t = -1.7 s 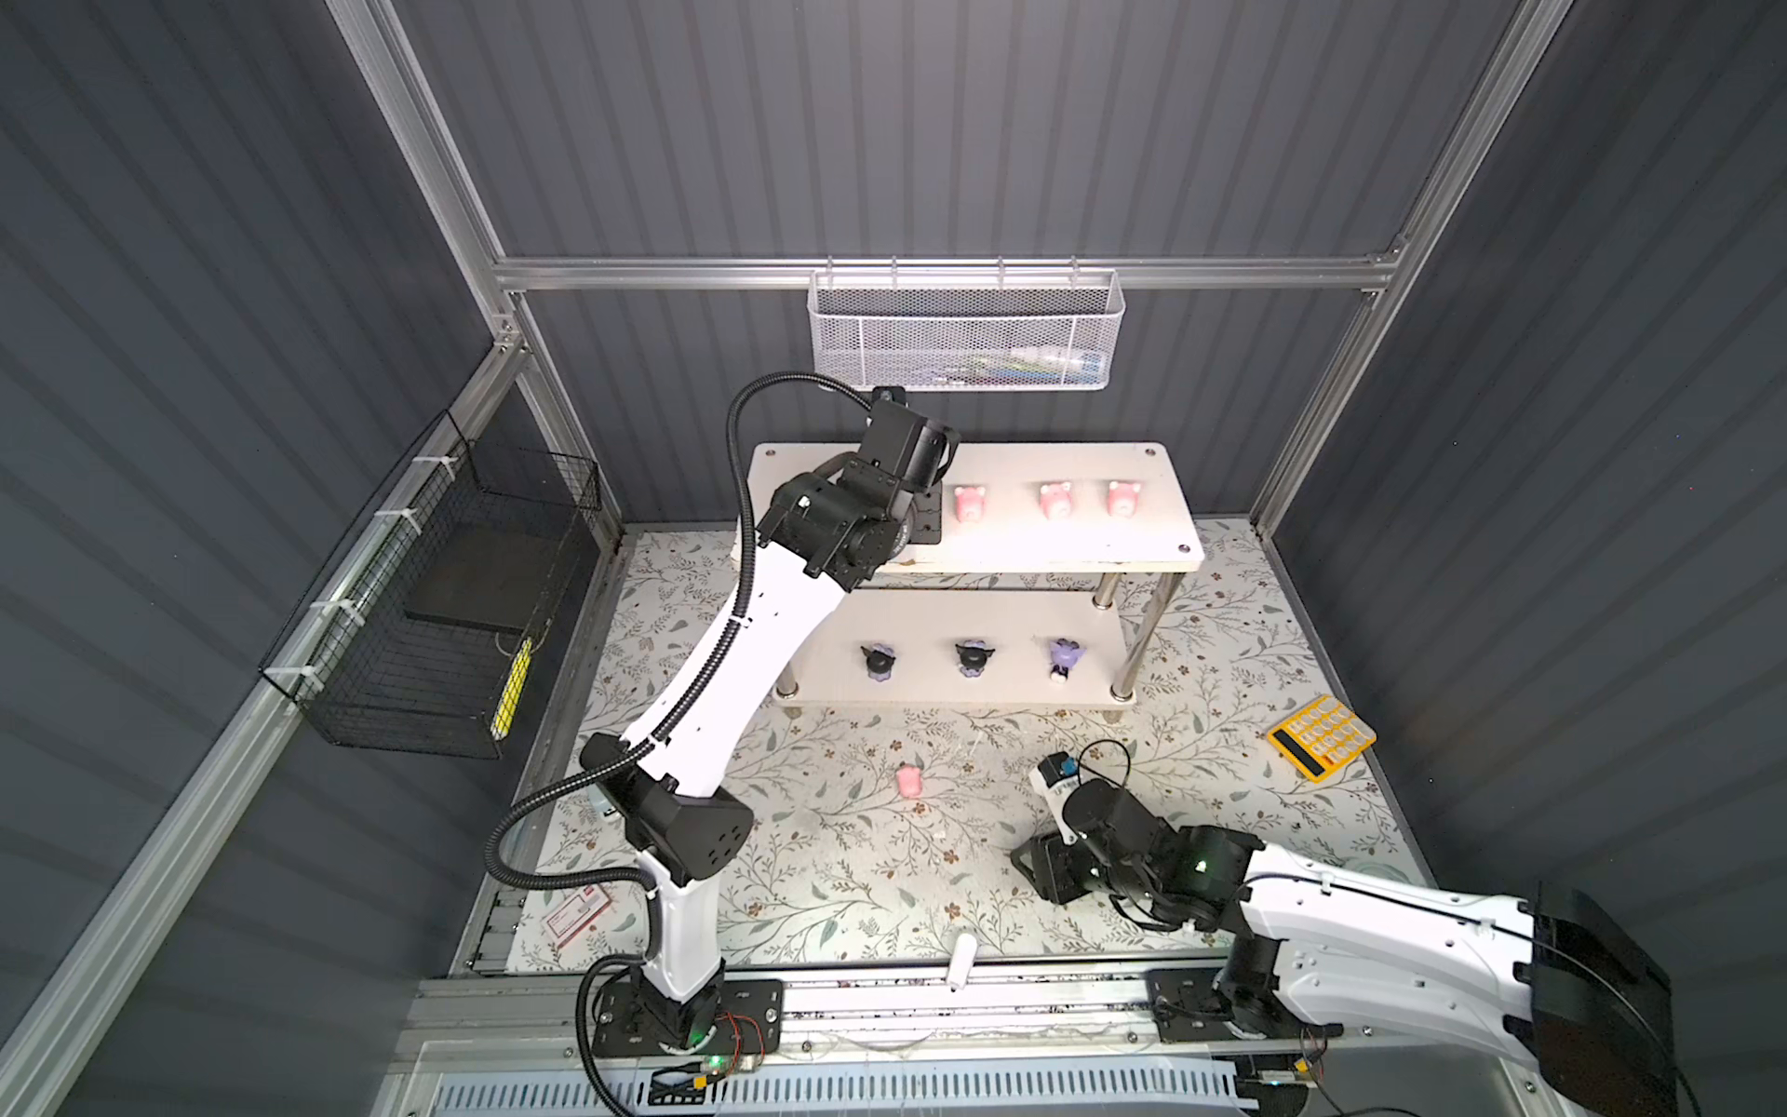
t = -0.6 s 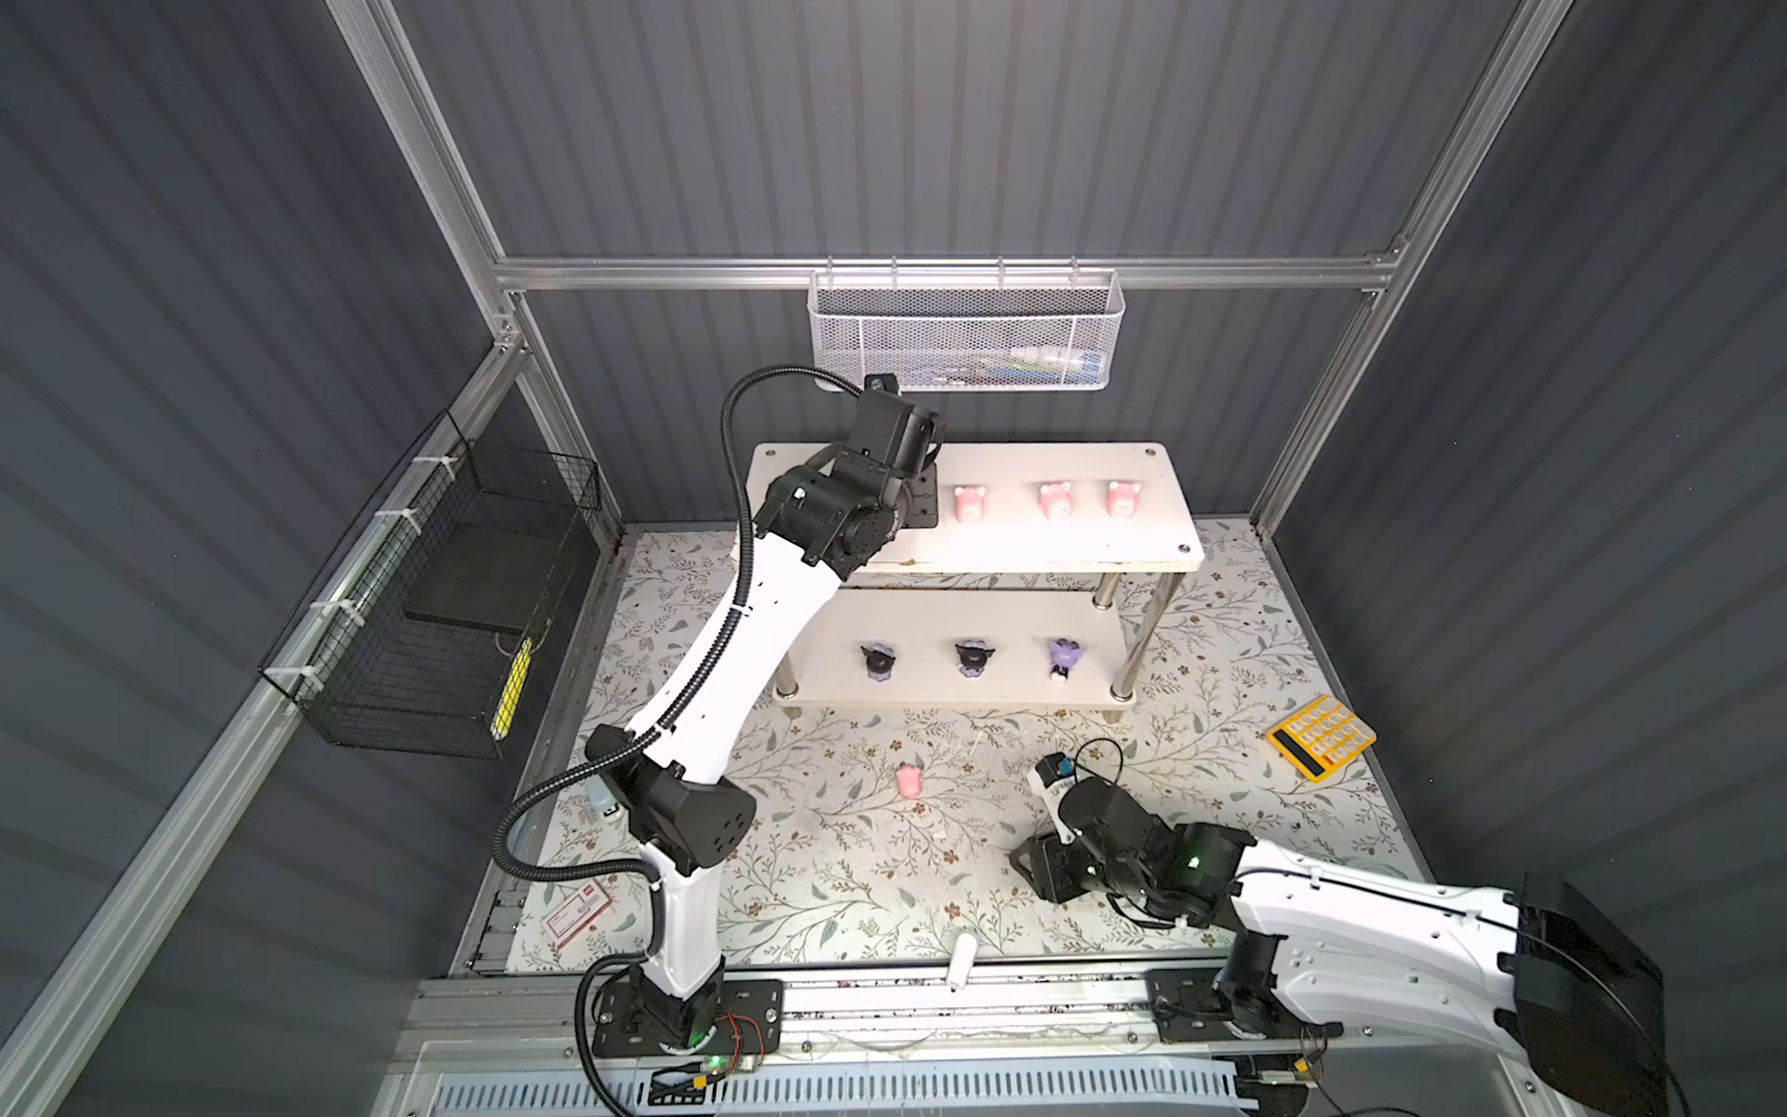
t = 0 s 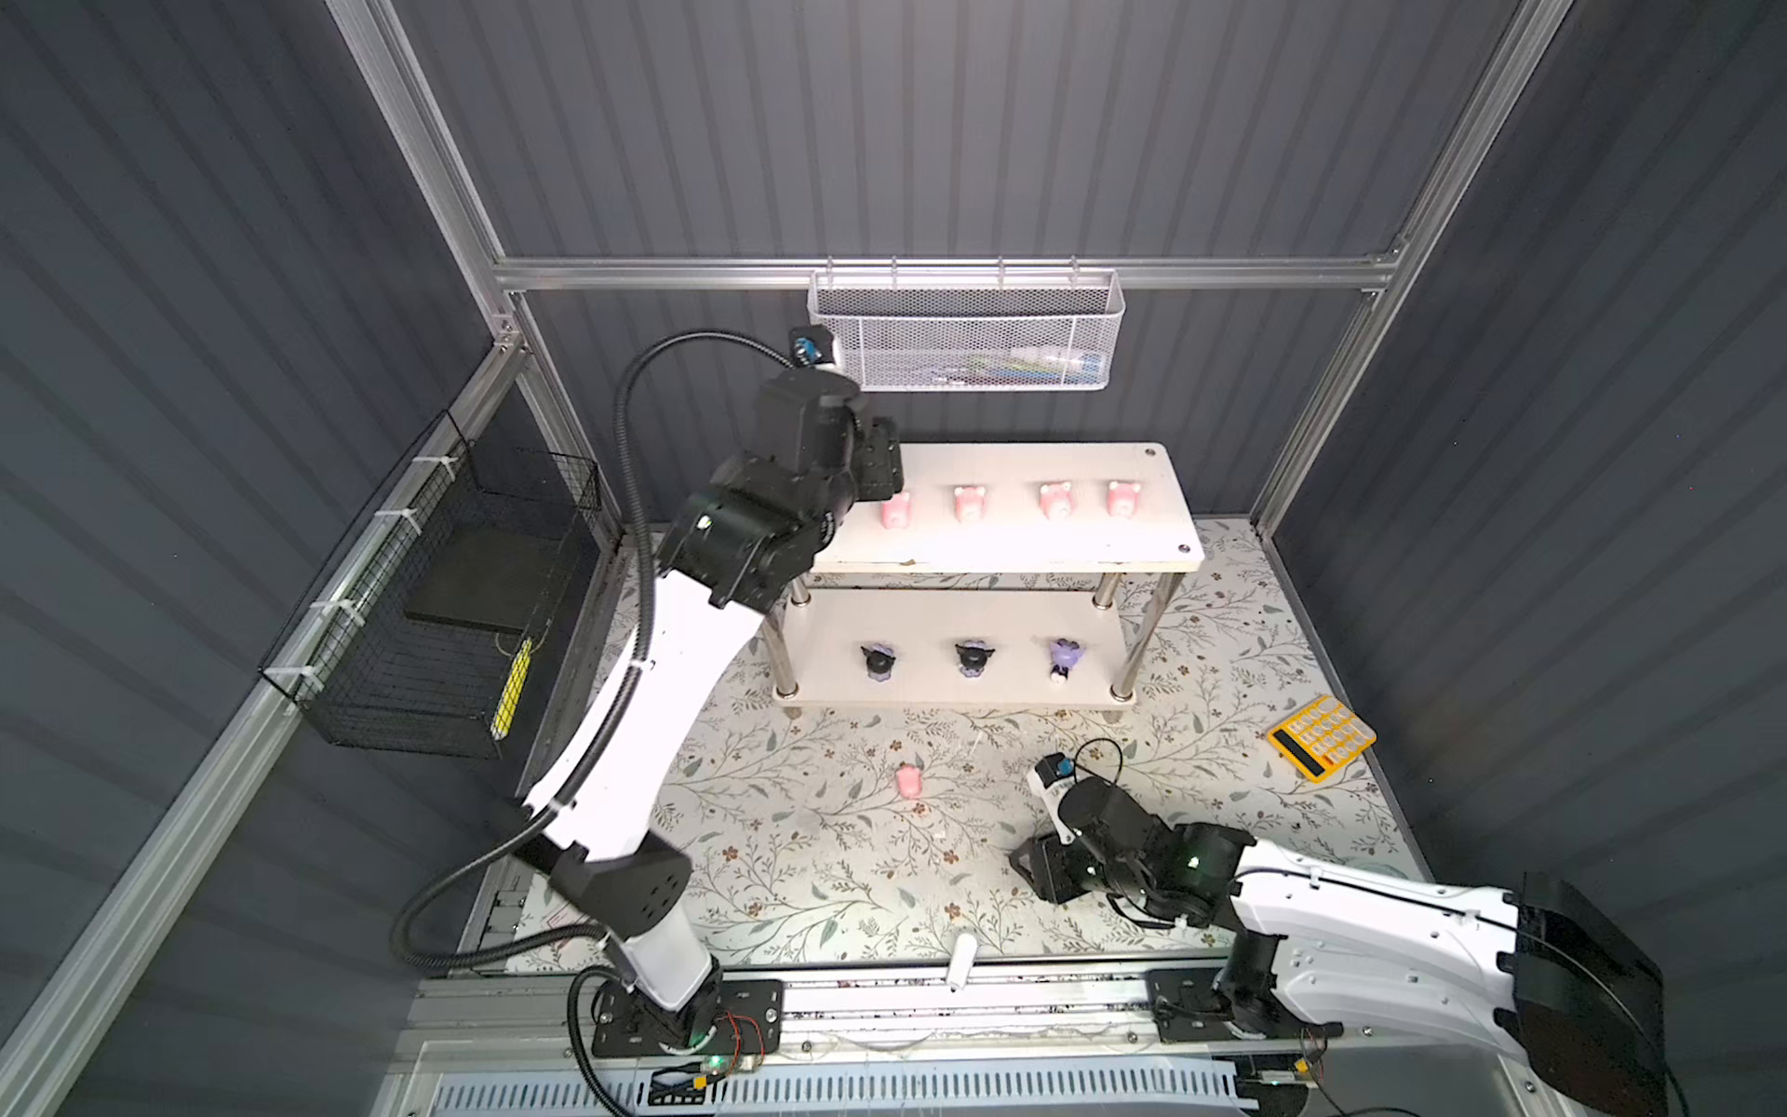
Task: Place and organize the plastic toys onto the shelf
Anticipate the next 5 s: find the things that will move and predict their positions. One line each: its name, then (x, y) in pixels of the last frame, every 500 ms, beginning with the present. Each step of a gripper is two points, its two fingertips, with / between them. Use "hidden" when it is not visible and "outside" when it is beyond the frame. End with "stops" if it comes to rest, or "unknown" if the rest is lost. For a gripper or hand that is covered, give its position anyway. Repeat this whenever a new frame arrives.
robot's left gripper: (824, 433)/(889, 429) (729, 578)/(793, 570) (754, 750)/(810, 741) (831, 806)/(886, 805) (880, 794)/(935, 791) (894, 789)/(939, 784) (907, 782)/(936, 779) (906, 784)/(927, 782) (900, 750)/(922, 748) (848, 665)/(876, 664) (804, 537)/(833, 537)
robot's right gripper: (1011, 861)/(1038, 851) (1006, 848)/(1033, 838) (1003, 814)/(1034, 807) (1010, 808)/(1043, 802) (1027, 818)/(1060, 814) (1034, 816)/(1066, 814) (1034, 815)/(1065, 813) (1032, 817)/(1064, 816) (1031, 818)/(1063, 816) (1024, 823)/(1056, 821) (1015, 822)/(1046, 819)

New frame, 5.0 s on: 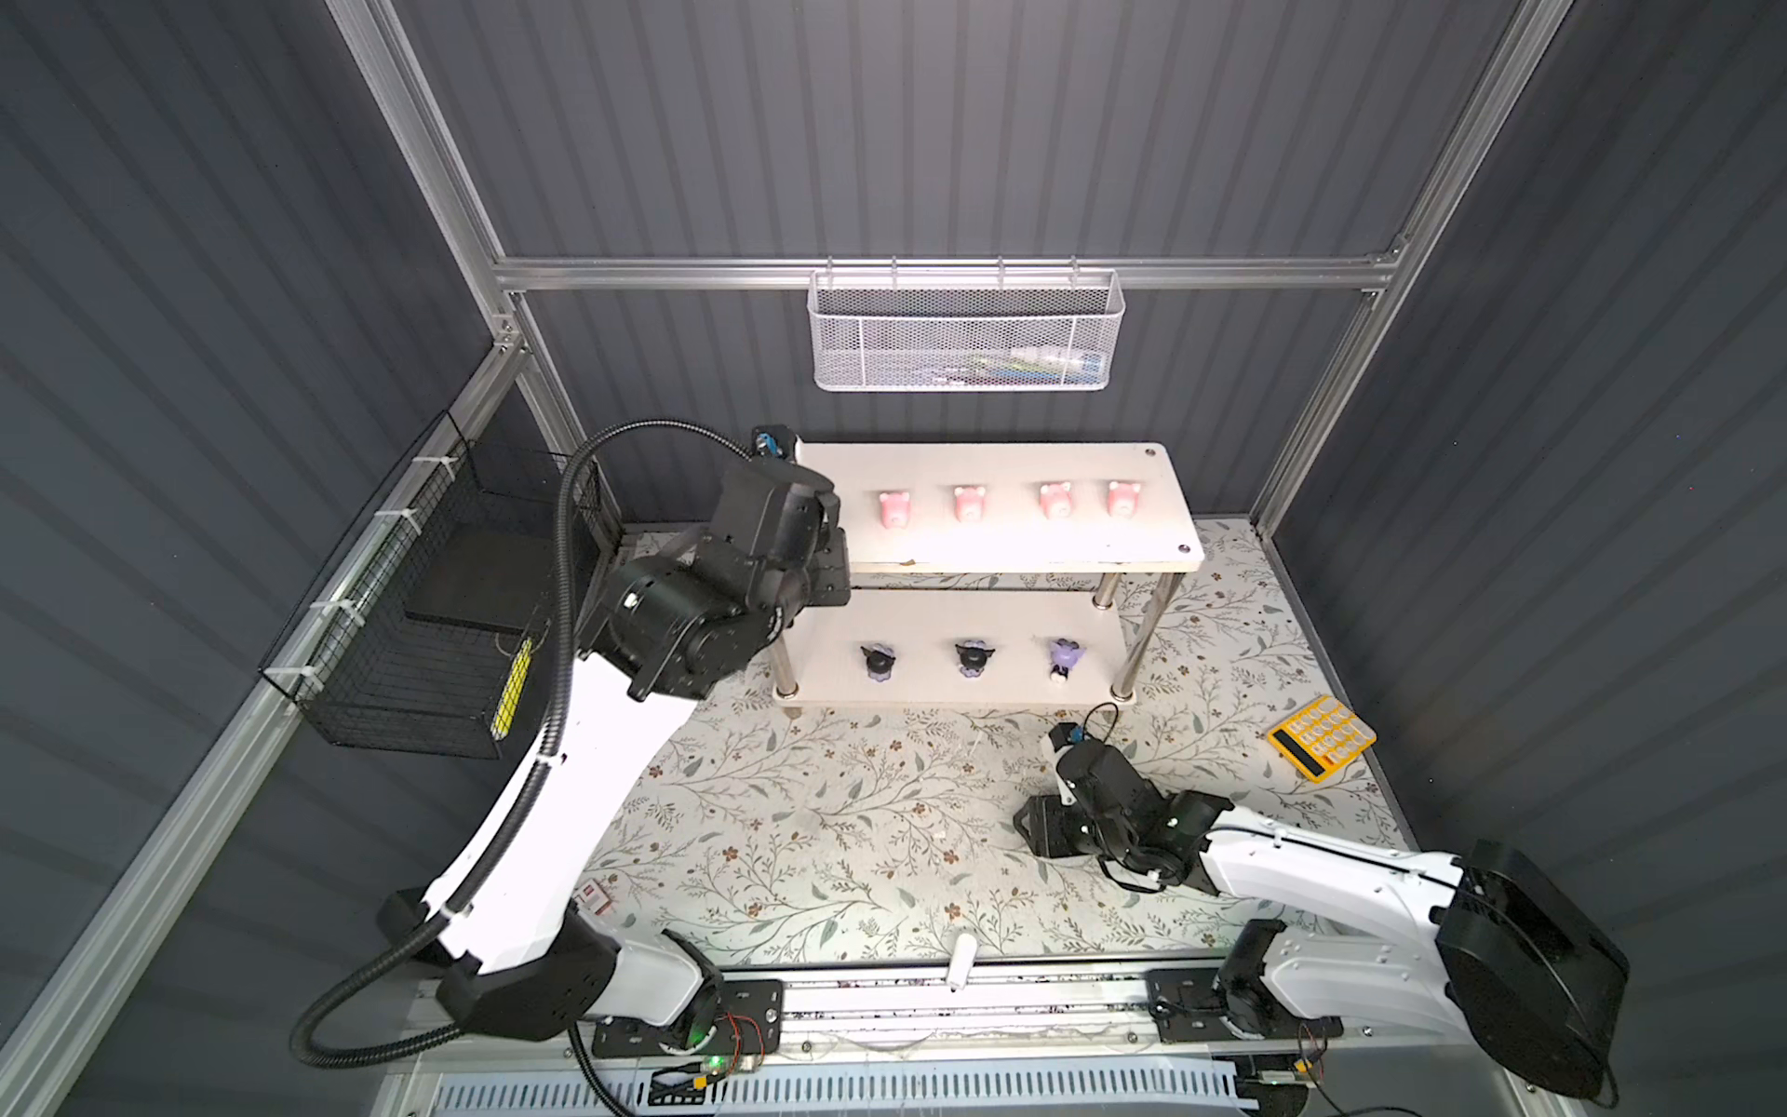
robot's left gripper: (801, 543)/(831, 542) (809, 506)/(835, 505) (805, 499)/(831, 498) (800, 500)/(835, 498) (782, 479)/(832, 475) (677, 547)/(744, 538) (688, 693)/(754, 675) (675, 707)/(739, 683) (632, 721)/(691, 691) (655, 703)/(710, 683) (676, 681)/(732, 669)
robot's right gripper: (1015, 822)/(1046, 820) (1015, 819)/(1046, 816) (1015, 819)/(1046, 817) (1015, 819)/(1046, 817) (1014, 818)/(1045, 815) (1046, 786)/(1077, 784) (1159, 734)/(1196, 744) (1197, 702)/(1231, 721) (1191, 697)/(1224, 715) (1191, 700)/(1225, 717) (1187, 682)/(1224, 698)

